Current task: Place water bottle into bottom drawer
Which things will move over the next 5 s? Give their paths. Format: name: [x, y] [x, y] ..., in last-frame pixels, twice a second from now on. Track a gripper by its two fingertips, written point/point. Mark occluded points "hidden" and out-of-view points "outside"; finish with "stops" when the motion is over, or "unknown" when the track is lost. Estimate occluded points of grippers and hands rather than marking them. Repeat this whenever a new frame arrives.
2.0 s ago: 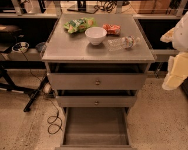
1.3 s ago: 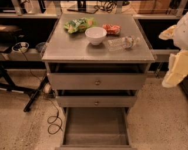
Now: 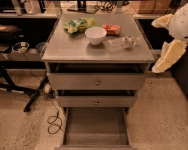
robot gripper with yellow fingers: [154, 70]/[153, 24] [146, 63]/[145, 21] [140, 54]/[137, 16] [135, 50]/[132, 14] [129, 52]/[129, 18] [129, 51]/[129, 18] [128, 51]/[129, 20] [125, 49]/[125, 20] [123, 49]/[123, 21] [121, 49]/[122, 23] [119, 52]/[119, 28]

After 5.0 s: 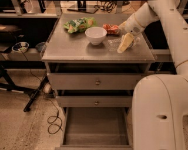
clear plastic water bottle: [123, 43] [123, 43] [123, 43] [123, 44] [124, 44] [124, 44] [123, 44] [121, 39] [126, 33] [134, 28] [134, 31]
robot gripper with yellow fingers: [119, 52]/[119, 28] [118, 52]/[118, 30] [117, 52]/[117, 33] [116, 48]/[116, 37] [116, 46]/[116, 38] [116, 46]/[116, 38] [115, 46]/[115, 38] [113, 41]/[112, 32] [117, 36]/[117, 26] [124, 31]/[125, 19] [125, 33]/[127, 21]

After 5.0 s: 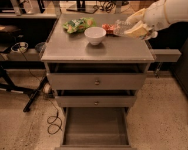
clear plastic water bottle: [134, 31] [135, 31] [134, 37] [132, 47] [134, 57] [135, 65] [134, 72] [132, 76] [131, 80] [130, 85] [131, 92]
robot gripper with yellow fingers: [125, 33]/[127, 21] [125, 34]/[128, 21] [125, 39]/[128, 28] [123, 48]/[127, 37] [124, 57]/[128, 46] [126, 65]/[130, 55] [126, 71]/[130, 62] [125, 75]/[129, 66] [124, 79]/[128, 70] [123, 84]/[127, 75] [124, 92]/[128, 83]

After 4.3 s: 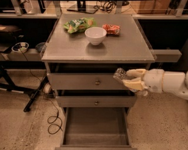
clear plastic water bottle: [130, 82] [131, 90] [131, 97] [131, 103] [129, 105] [126, 107] [121, 112] [118, 114] [115, 116] [112, 119] [110, 119]
robot gripper with yellow fingers: [123, 81]/[127, 73] [124, 89]/[128, 80] [124, 97]/[129, 88] [123, 102]/[129, 94] [121, 104]/[126, 96] [119, 106]/[124, 99] [115, 111]/[120, 103] [113, 113]/[118, 106] [110, 116]/[115, 109] [106, 118]/[110, 111] [105, 118]/[109, 112]

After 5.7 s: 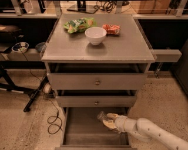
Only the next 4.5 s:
clear plastic water bottle: [109, 122] [108, 124] [108, 124] [107, 123] [106, 123] [105, 124] [105, 126] [105, 126] stops
robot gripper with yellow fingers: [103, 121]/[108, 115] [102, 122]/[107, 117] [102, 122]/[106, 117] [101, 121]/[105, 116] [99, 121]/[104, 116] [99, 122]/[104, 117] [100, 123]/[104, 119] [100, 124]/[104, 119] [100, 124]/[104, 120] [99, 125]/[104, 120]

